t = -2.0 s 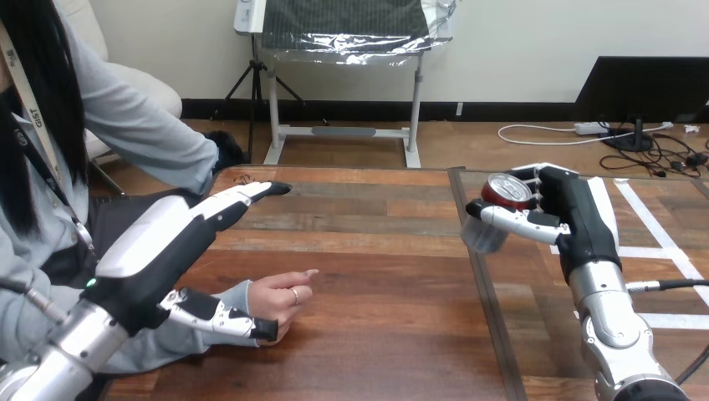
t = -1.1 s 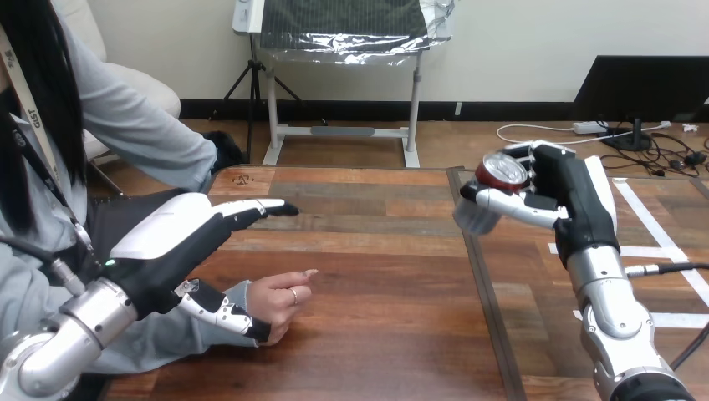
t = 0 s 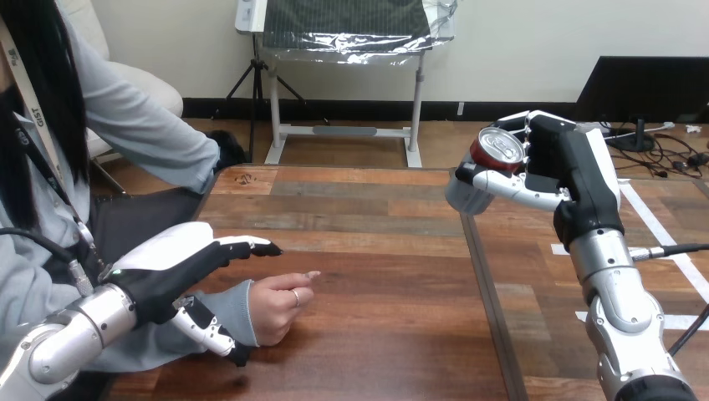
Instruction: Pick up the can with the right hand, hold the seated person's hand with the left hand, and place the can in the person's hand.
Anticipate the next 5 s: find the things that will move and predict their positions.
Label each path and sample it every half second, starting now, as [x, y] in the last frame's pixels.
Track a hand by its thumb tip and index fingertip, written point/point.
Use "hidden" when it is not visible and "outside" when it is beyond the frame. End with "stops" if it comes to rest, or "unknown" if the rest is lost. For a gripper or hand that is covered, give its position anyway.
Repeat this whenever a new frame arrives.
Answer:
red and silver can: [484, 171] [485, 175] [486, 177] [486, 177] [486, 181] [486, 184] [485, 186] [482, 187] [481, 188] [477, 195] [470, 206]
left robot hand: [245, 360]/[281, 251] [238, 366]/[271, 257] [236, 367]/[264, 257] [236, 363]/[260, 256] [234, 355]/[251, 265] [229, 349]/[241, 275] [228, 348]/[236, 277] [230, 348]/[236, 277] stops
right robot hand: [456, 173]/[493, 125] [456, 178]/[490, 130] [457, 181]/[490, 131] [458, 184]/[490, 131] [458, 187]/[488, 135] [458, 190]/[487, 139] [457, 191]/[486, 140] [455, 193]/[483, 142] [454, 194]/[481, 143] [450, 200]/[476, 150] [444, 210]/[467, 162]
person's hand: [320, 274]/[311, 294] [323, 280]/[311, 299] [326, 286]/[313, 304] [331, 294]/[317, 310] [336, 303]/[320, 316] [340, 309]/[323, 320] [343, 312]/[327, 322] [346, 311]/[329, 322] stops

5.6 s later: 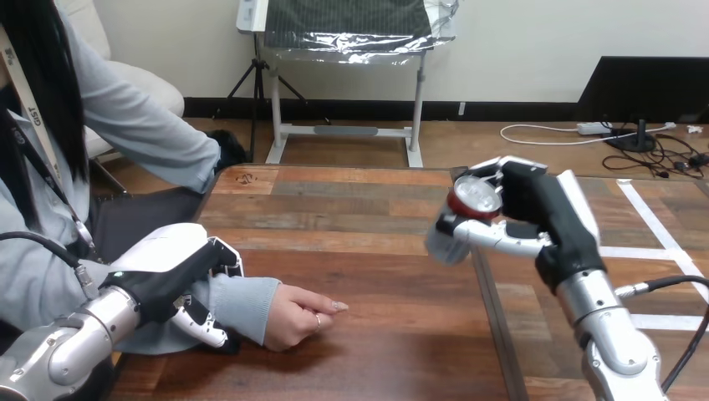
red and silver can: [462, 219] [450, 233] [437, 246] [422, 250] [408, 255] [395, 256] [385, 254] [381, 258] [380, 265] [379, 264] [379, 258]
left robot hand: [237, 349]/[241, 279] [244, 346]/[251, 279] [252, 344]/[260, 278] [259, 344]/[269, 276] [267, 340]/[278, 269] [276, 332]/[287, 258] [291, 321]/[301, 244] [297, 320]/[308, 244] [300, 322]/[311, 246] [304, 322]/[317, 244] [309, 319]/[321, 240]
right robot hand: [436, 223]/[456, 176] [424, 237]/[444, 191] [411, 250]/[431, 204] [397, 255]/[414, 208] [382, 261]/[397, 213] [370, 264]/[383, 215] [358, 266]/[370, 213] [352, 275]/[366, 219] [351, 282]/[363, 226] [349, 281]/[361, 225] [349, 276]/[360, 219]
person's hand: [348, 307]/[332, 321] [352, 309]/[336, 324] [356, 310]/[341, 326] [364, 311]/[351, 328] [366, 281]/[381, 329] [359, 238]/[413, 329] [367, 215]/[434, 314] [373, 217]/[436, 318] [378, 226]/[433, 327] stops

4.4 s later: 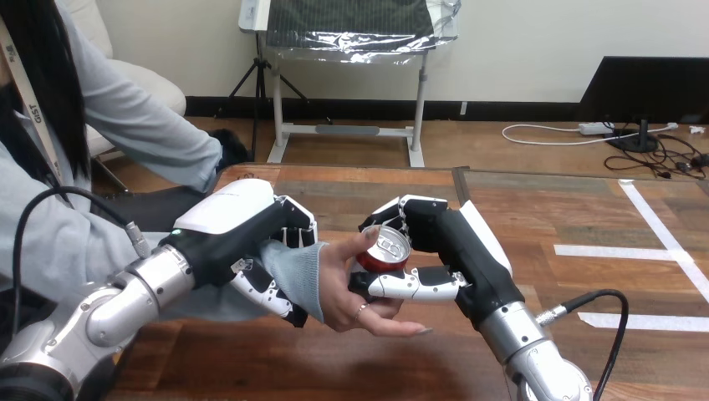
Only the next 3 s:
red and silver can: [379, 265] [379, 259] stops
left robot hand: [304, 322]/[316, 245] [308, 320]/[320, 241] [310, 318]/[322, 239] [316, 314]/[333, 234] [326, 312]/[350, 225] [331, 314]/[362, 218] [332, 317]/[368, 210]
right robot hand: [349, 282]/[361, 226] [349, 277]/[360, 220] [349, 273]/[360, 216] [349, 270]/[357, 205] [351, 267]/[361, 191] stops
person's hand: [377, 229]/[432, 330] [376, 224]/[435, 330] [373, 220]/[437, 330] [370, 218]/[436, 327] [372, 214]/[439, 322] [373, 217]/[440, 325] [373, 220]/[439, 329]

